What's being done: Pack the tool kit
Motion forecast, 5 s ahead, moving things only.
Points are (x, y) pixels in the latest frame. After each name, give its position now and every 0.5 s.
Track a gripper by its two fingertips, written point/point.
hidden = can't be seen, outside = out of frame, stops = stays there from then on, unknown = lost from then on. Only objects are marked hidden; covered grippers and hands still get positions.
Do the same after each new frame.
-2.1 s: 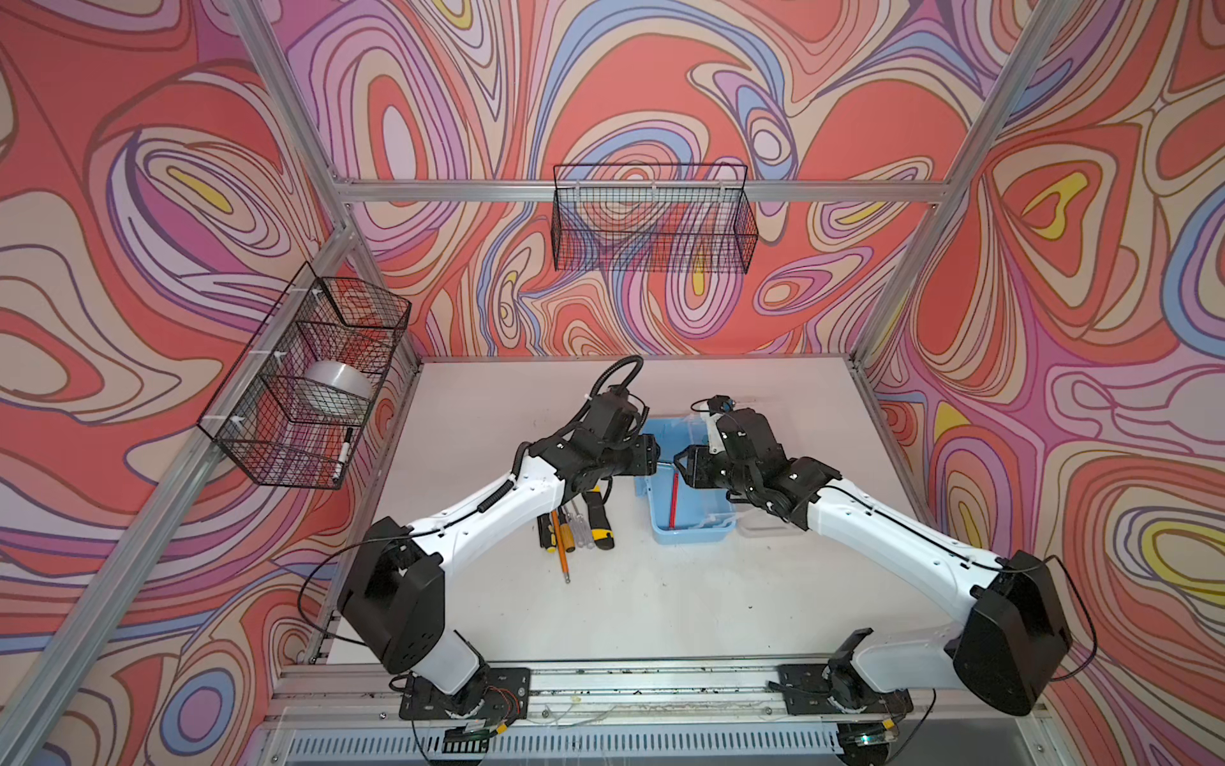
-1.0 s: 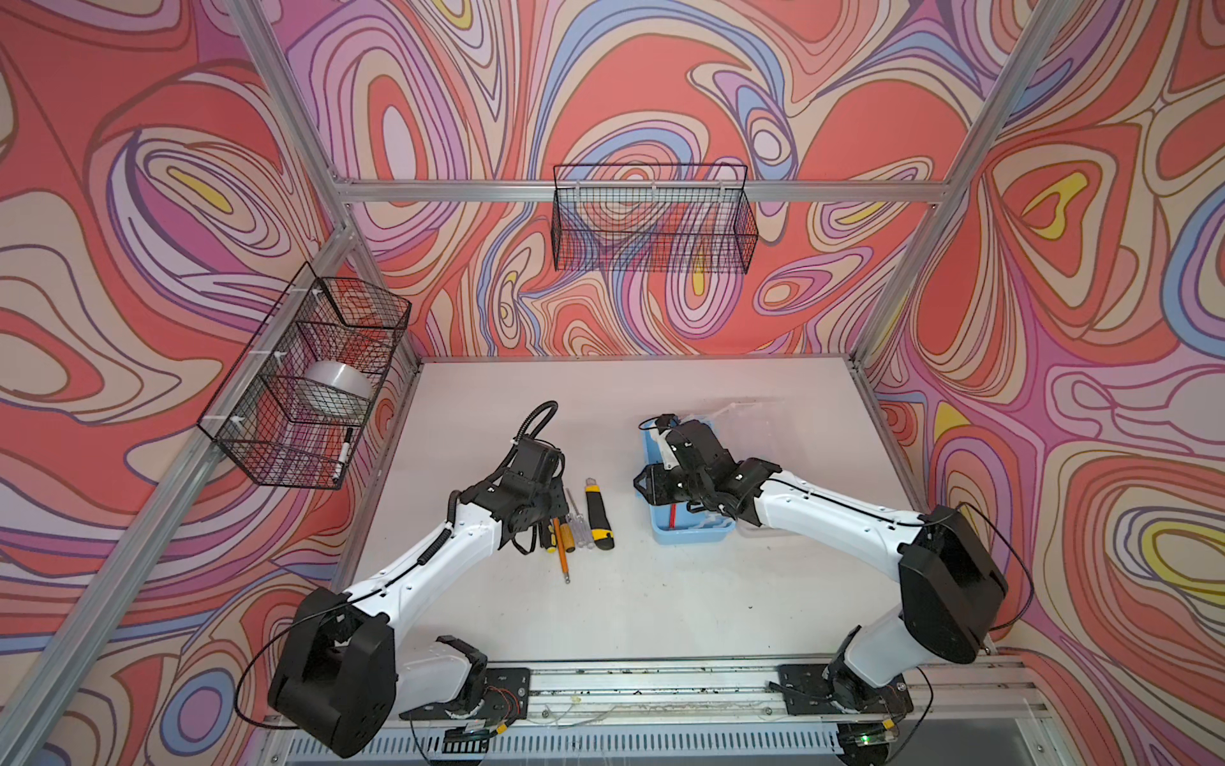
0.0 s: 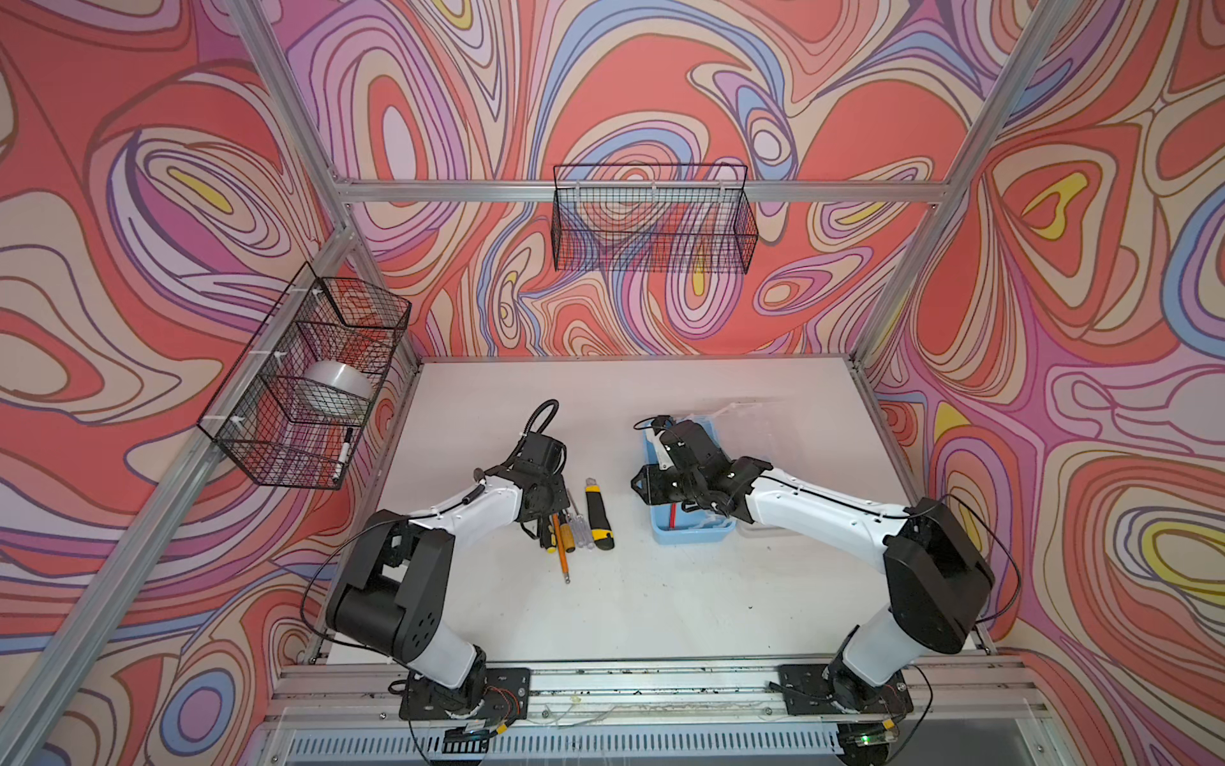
orange hex key: (561, 542) (561, 542) (561, 542) (561, 542) (561, 542) (562, 542) (563, 543) (574, 538) (636, 504) (673, 490) (680, 481)
robot's left gripper: (548, 501)/(552, 500) (548, 495)/(554, 494) (547, 500)/(553, 499) (548, 502)/(559, 498) (550, 504)/(557, 503) (554, 502)/(558, 501) (556, 500)/(559, 499) (567, 486)/(571, 485) (621, 453)/(625, 452) (675, 448)/(679, 447) (677, 429)/(681, 428)
robot's right gripper: (632, 484)/(644, 482) (637, 485)/(649, 484) (639, 485)/(653, 484) (640, 484)/(654, 483) (641, 487)/(655, 485) (643, 488)/(657, 487) (642, 484)/(656, 483) (649, 480)/(662, 481) (685, 456)/(700, 458) (705, 454)/(719, 457) (705, 458)/(720, 461)

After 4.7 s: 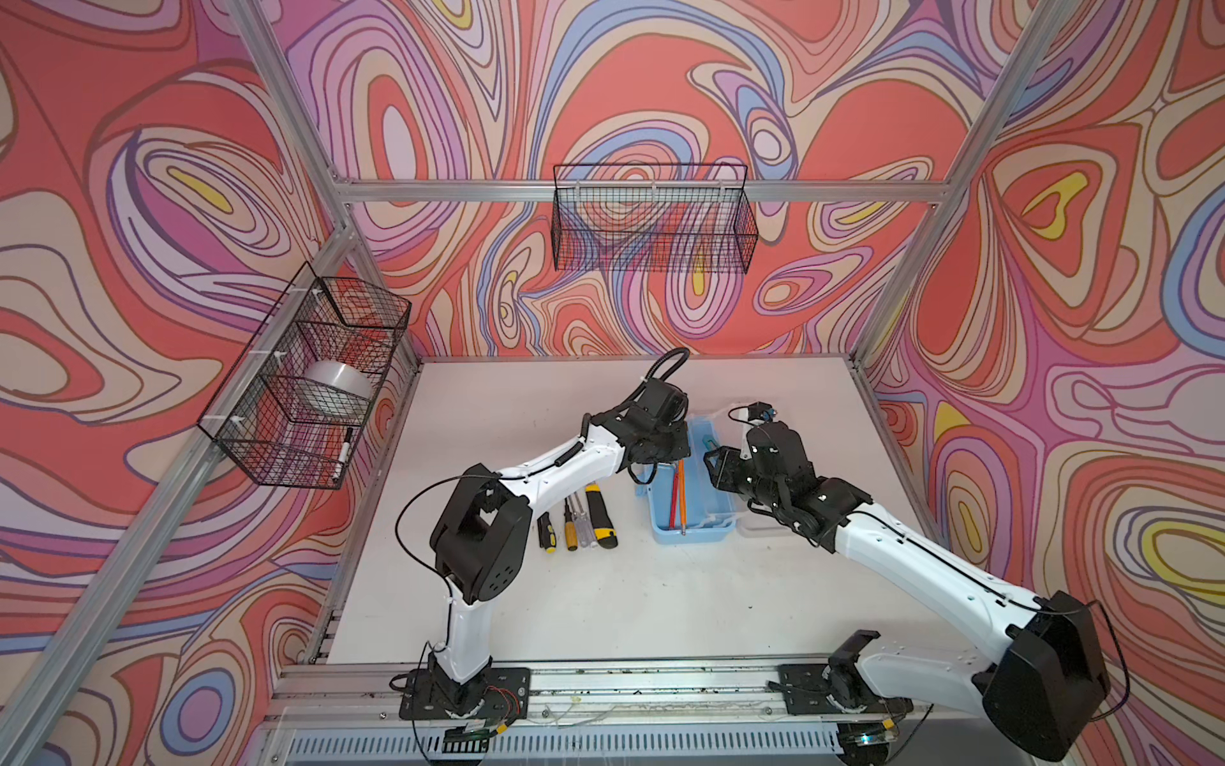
robot's left gripper: (678, 444)/(682, 444) (674, 428)/(678, 428) (670, 457)/(673, 456) (664, 459)/(684, 457) (644, 429)/(668, 428) (535, 467)/(554, 462) (527, 474)/(535, 472) (528, 473)/(535, 471) (531, 474)/(535, 473) (532, 474)/(534, 473) (524, 464)/(526, 463)
robot's right gripper: (706, 456)/(720, 459) (705, 460)/(720, 463) (702, 462)/(717, 466) (697, 458)/(714, 461) (680, 453)/(696, 455) (657, 466)/(672, 465) stops

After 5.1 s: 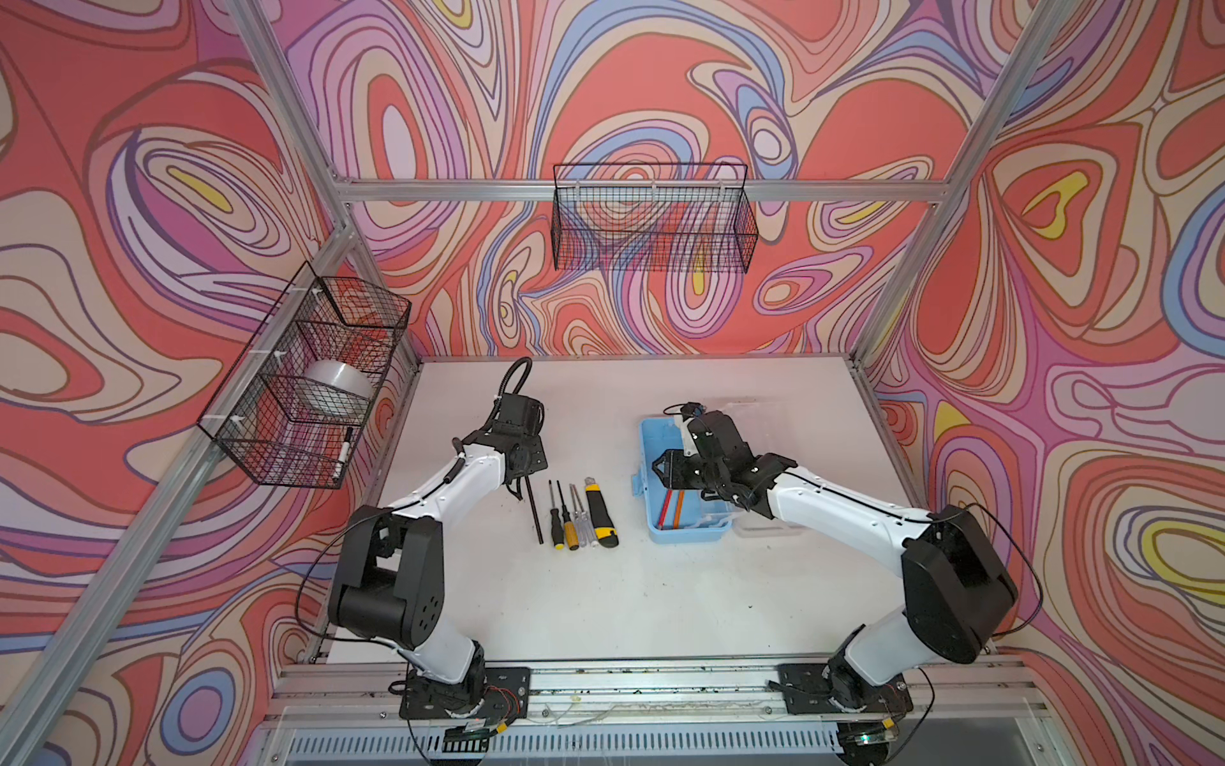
black hex key: (530, 500) (584, 469) (644, 458) (666, 469) (664, 484) (653, 484) stops
robot's left gripper: (522, 461)/(524, 460) (579, 440)/(581, 440) (654, 429)/(656, 428) (661, 439)/(662, 439) (659, 453)/(666, 452) (644, 447)/(664, 444) (564, 477)/(587, 470) (527, 517)/(555, 500) (530, 527)/(558, 508) stops
robot's right gripper: (654, 466)/(668, 466) (672, 451)/(687, 453) (697, 442)/(712, 444) (701, 446)/(717, 448) (696, 452)/(712, 454) (687, 446)/(706, 447) (617, 471)/(647, 462) (585, 500)/(616, 490) (585, 512)/(611, 504) (589, 520)/(612, 512) (592, 521)/(614, 514)

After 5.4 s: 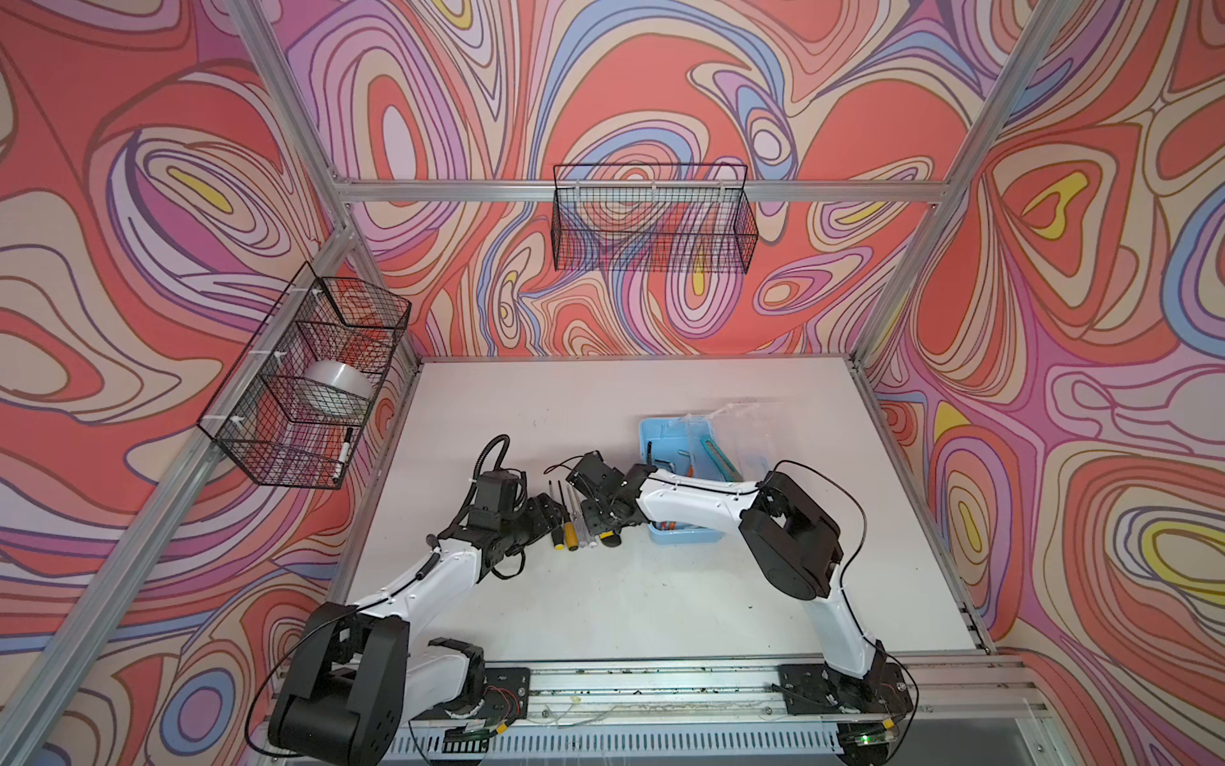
yellow and black utility knife: (603, 513) (607, 511) (607, 510) hidden (710, 471) stops
robot's right gripper: (591, 519)/(613, 512) (597, 517)/(612, 512) (595, 515)/(610, 510) (606, 488)/(622, 483) (691, 458)/(709, 455) (699, 466)/(715, 464) (693, 466)/(719, 462) (691, 447)/(710, 445) (628, 482)/(645, 476) (594, 514)/(609, 507) (586, 526)/(600, 519)

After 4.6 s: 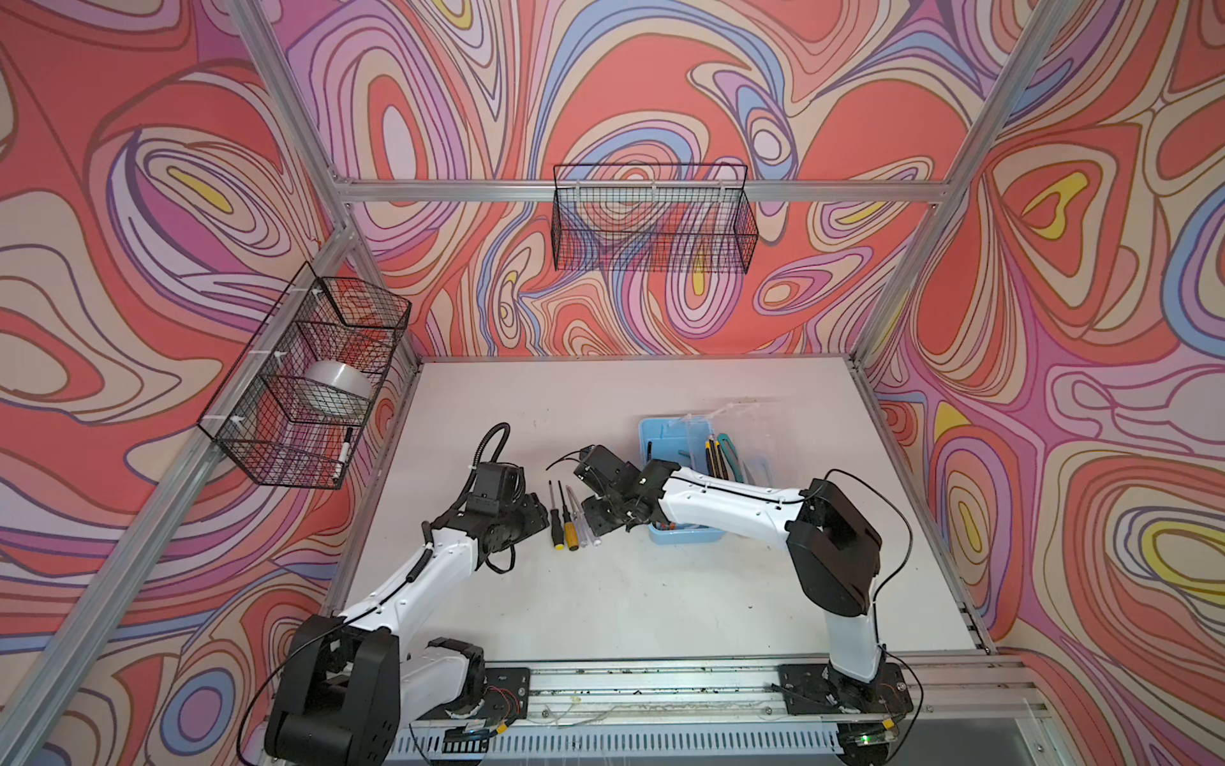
clear-handled screwdriver: (584, 517) hidden hidden hidden hidden hidden hidden hidden hidden hidden (758, 460)
robot's right gripper: (591, 518)/(605, 511) (585, 527)/(598, 520) (584, 527)/(597, 521) (586, 527)/(596, 522) (590, 525)/(595, 523) (597, 516)/(602, 514) (685, 449)/(691, 447) (761, 471)/(768, 471) (754, 472)/(761, 472) (745, 439)/(760, 438) (619, 460)/(630, 458)

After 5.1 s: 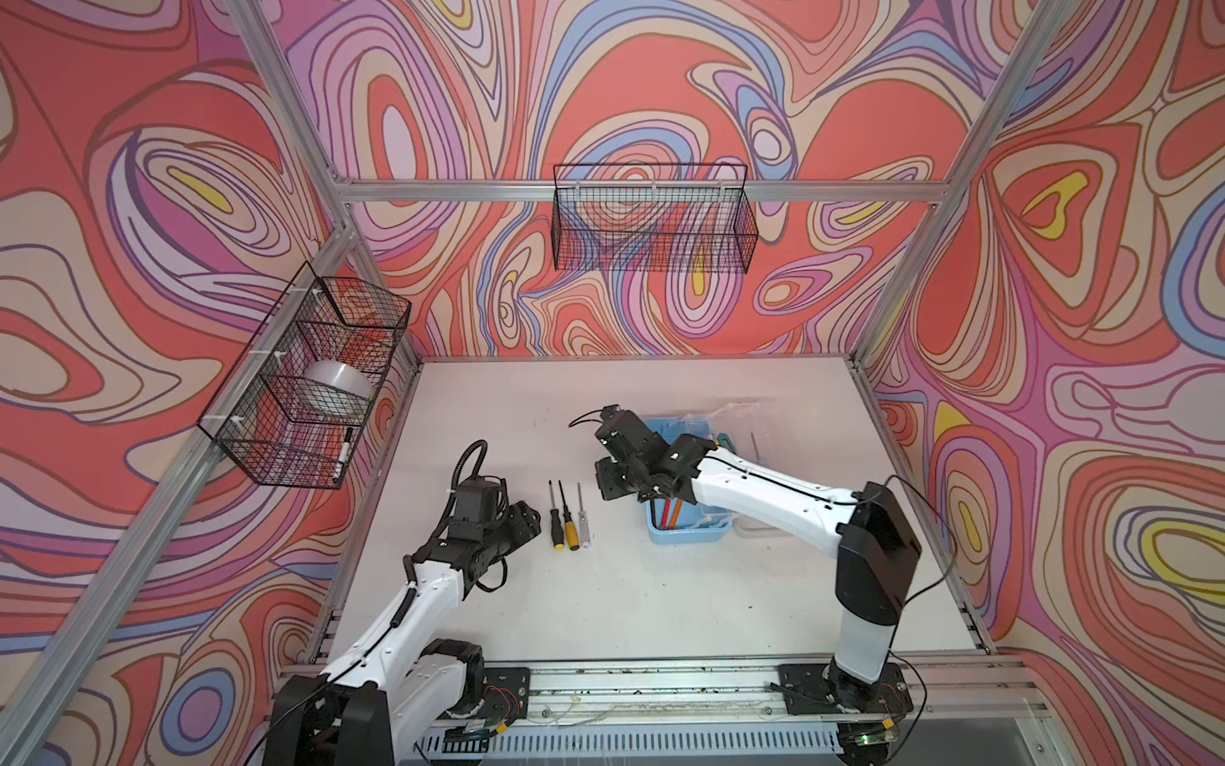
orange-handled screwdriver: (569, 517) (569, 517) (569, 517) (569, 517) hidden hidden hidden hidden hidden (750, 462) (750, 462)
robot's left gripper: (511, 534)/(537, 517) (504, 546)/(531, 526) (505, 548)/(531, 529) (507, 552)/(533, 533) (509, 549)/(535, 531) (514, 543)/(538, 524) (522, 529)/(547, 513) (531, 510)/(557, 496) (529, 510)/(555, 497) (528, 511)/(555, 497) (526, 521)/(548, 512)
robot's right gripper: (602, 476)/(612, 473) (566, 519)/(577, 515) (563, 529)/(573, 525) (563, 534)/(574, 530) (565, 531)/(572, 528) (574, 515)/(582, 511) (706, 454)/(715, 453) (760, 466)/(769, 467) (757, 470)/(766, 470) (753, 468)/(771, 469) (718, 431)/(735, 431)

